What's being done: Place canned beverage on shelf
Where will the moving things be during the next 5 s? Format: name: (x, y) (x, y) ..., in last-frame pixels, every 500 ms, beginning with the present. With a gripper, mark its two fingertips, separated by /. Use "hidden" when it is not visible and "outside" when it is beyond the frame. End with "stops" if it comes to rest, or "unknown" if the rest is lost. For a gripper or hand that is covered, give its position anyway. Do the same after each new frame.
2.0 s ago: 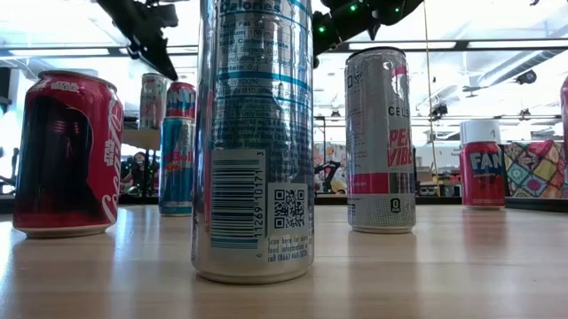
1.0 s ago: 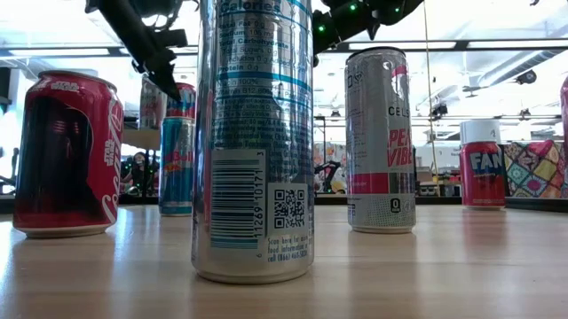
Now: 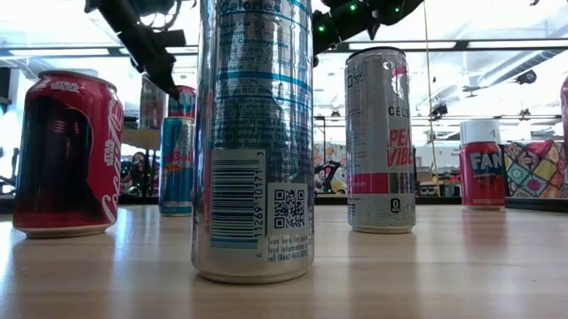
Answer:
robot's left gripper: (176, 97)/(176, 97) (179, 94)/(179, 94) (191, 49)/(191, 49) (166, 42)/(166, 42) (167, 79)/(167, 79) (163, 84)/(163, 84) (180, 98)/(180, 98) (181, 101)/(181, 101) (181, 101)/(181, 101) (182, 103)/(182, 103) (188, 66)/(188, 66)
robot's right gripper: (260, 66)/(260, 67) (260, 67)/(260, 67) (259, 63)/(259, 63) (250, 60)/(250, 60) (260, 65)/(261, 65) (258, 63)/(258, 63) (256, 66)/(256, 66) (256, 66)/(256, 66) (256, 67)/(257, 67) (257, 67)/(257, 67) (255, 58)/(255, 58)

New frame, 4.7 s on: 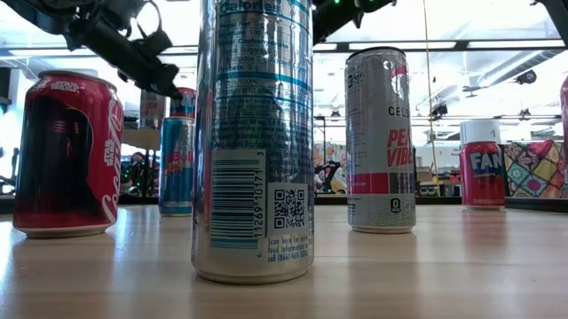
robot's left gripper: (181, 96)/(181, 96) (185, 47)/(185, 47) outside outside outside outside outside outside outside stops
robot's right gripper: (257, 68)/(257, 69) (257, 53)/(257, 53) (280, 44)/(281, 45) (348, 6)/(348, 7) outside outside outside outside outside/(387, 0) (433, 34)/(402, 58) (418, 65)/(389, 89)

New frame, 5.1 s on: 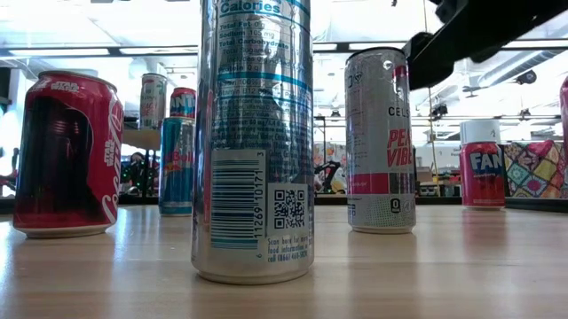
white and pink Celsius can: (380, 141) (373, 115) (366, 88) (362, 73) hidden hidden hidden hidden hidden hidden hidden
robot's right gripper: (413, 68)/(384, 92) (373, 87)/(348, 109) (364, 87)/(349, 102) outside/(312, 4) (255, 7)/(263, 21) (229, 50)/(240, 59) (223, 62)/(236, 70) (217, 65)/(230, 73) (219, 69)/(234, 77) (218, 61)/(235, 71) (230, 33)/(246, 44)

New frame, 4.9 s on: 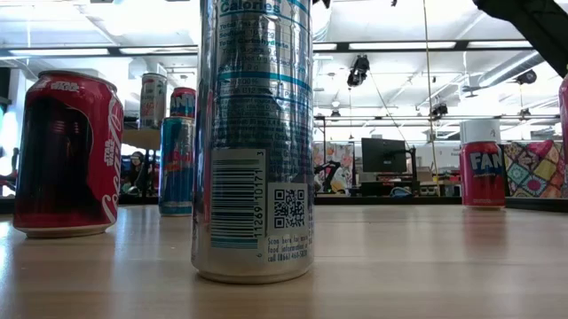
robot's left gripper: outside outside outside (229, 12)/(230, 6) (235, 37)/(235, 30) (240, 54)/(239, 44) (242, 64)/(242, 55) (234, 47)/(235, 37) (240, 60)/(239, 50) (239, 46)/(238, 35) (240, 62)/(241, 54)
robot's right gripper: (223, 45)/(240, 56) (254, 18)/(262, 32) (280, 26)/(285, 40) (292, 30)/(295, 43) (300, 48)/(302, 54) (300, 48)/(302, 56) (301, 50)/(303, 58) (302, 51)/(304, 60) (303, 56)/(305, 64) stops

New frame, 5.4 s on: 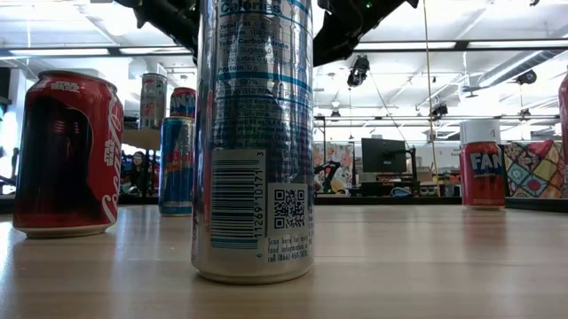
white and pink Celsius can: hidden hidden hidden (180, 82) (161, 87) (146, 91) stops
robot's left gripper: (240, 72)/(241, 64) (236, 75)/(239, 69) (223, 59)/(228, 50) (178, 61)/(188, 56) (153, 63)/(165, 61) (154, 70)/(167, 68) (154, 73)/(168, 73) (154, 73)/(169, 73) (154, 70)/(169, 70) (151, 60)/(167, 60) (172, 36)/(182, 26)

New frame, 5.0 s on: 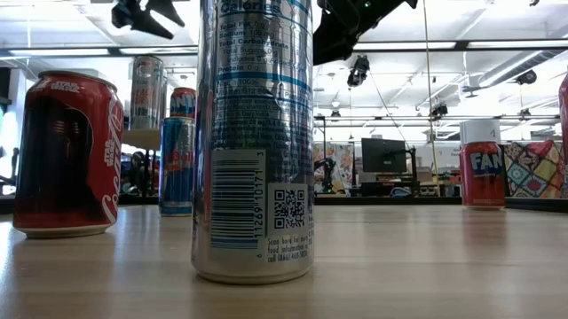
robot's left gripper: (172, 36)/(182, 26) (164, 64)/(171, 62) (162, 67)/(164, 67) (152, 71)/(155, 71) (147, 61)/(149, 61) (127, 74)/(129, 74) (128, 72)/(130, 72) (131, 68)/(133, 68) (139, 70)/(141, 71) stops

